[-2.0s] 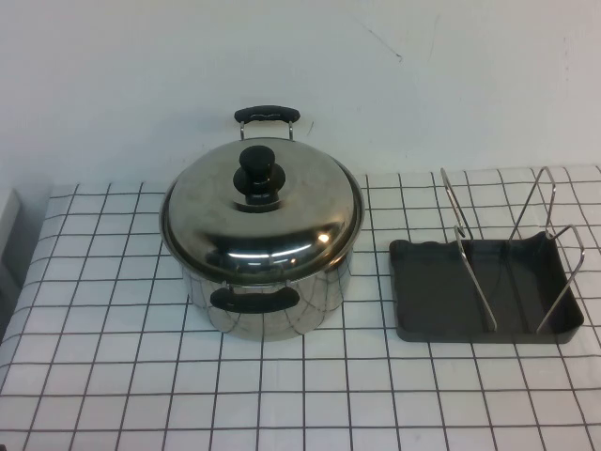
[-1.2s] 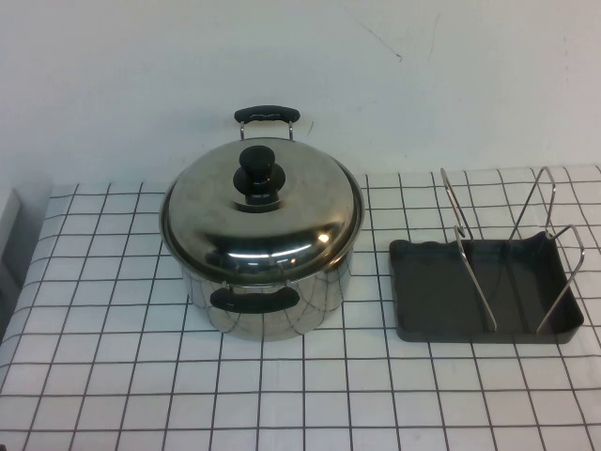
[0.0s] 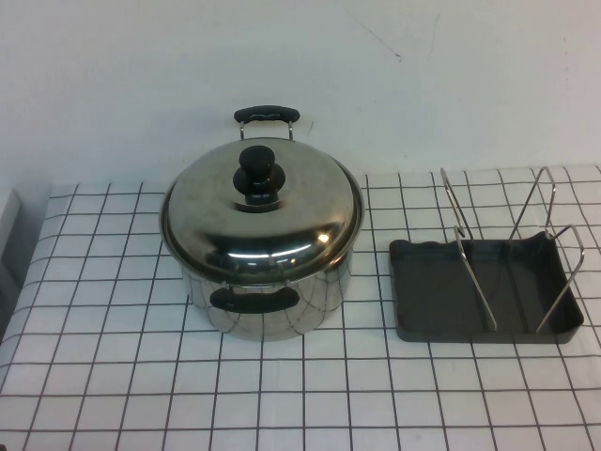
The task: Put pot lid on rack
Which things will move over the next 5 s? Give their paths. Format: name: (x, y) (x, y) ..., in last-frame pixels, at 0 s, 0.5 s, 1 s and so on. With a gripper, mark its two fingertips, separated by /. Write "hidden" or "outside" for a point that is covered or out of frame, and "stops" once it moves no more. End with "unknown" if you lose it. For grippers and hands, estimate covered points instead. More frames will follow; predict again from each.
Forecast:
robot's left gripper: outside outside outside outside outside outside outside (101, 97)/(101, 97) (249, 135)/(250, 136) (248, 123)/(301, 144) (245, 145)/(298, 161)

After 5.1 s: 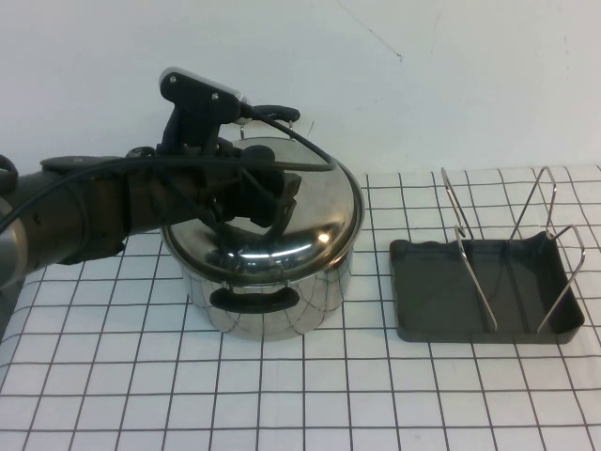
steel pot lid with black knob: (261, 209) (265, 210) (283, 153) (380, 161) (471, 174) (514, 186) (524, 169) (575, 183) (587, 170) (550, 149) (516, 137)
robot's left gripper: (247, 147)/(299, 162) (264, 141)/(291, 149) (267, 67)/(297, 77) (357, 20)/(382, 36) (442, 19)/(471, 33) (485, 25)/(518, 49) (481, 24)/(514, 48) (470, 10)/(532, 48) (471, 99)/(473, 102) (299, 191)/(299, 191) (261, 269)/(261, 269)
robot's right gripper: outside outside outside outside outside outside outside outside outside (555, 111)/(555, 112) (489, 102)/(490, 103)

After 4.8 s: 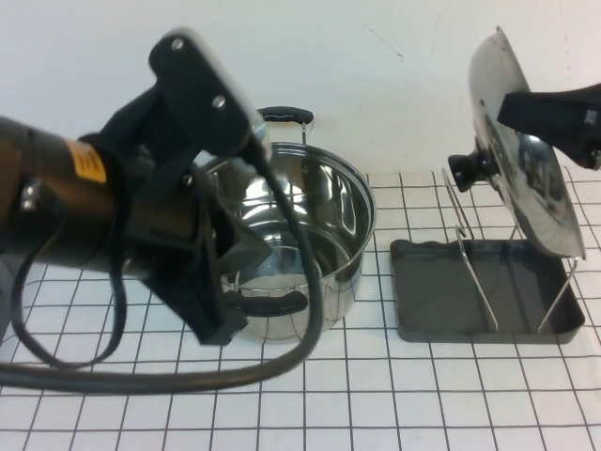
steel pot lid with black knob: (521, 147) (508, 124) (494, 127) (496, 186) (491, 198) (490, 220) (502, 222) (507, 223) stops
robot's left gripper: (265, 232)/(265, 232) (266, 290)/(267, 290) (269, 282)/(269, 282) (273, 284)/(273, 284) (279, 285)/(279, 285) (279, 285)/(279, 285) (283, 286)/(283, 286) (284, 286)/(284, 286) (284, 285)/(284, 285) (278, 263)/(278, 263) (115, 185)/(116, 186)
robot's right gripper: (503, 112)/(504, 112) (488, 94)/(489, 94) (483, 77)/(484, 77) (475, 145)/(476, 145) (469, 161)/(470, 161) (466, 163)/(480, 167) (457, 176)/(487, 180) (498, 184)/(524, 192) (511, 185)/(535, 192) outside outside

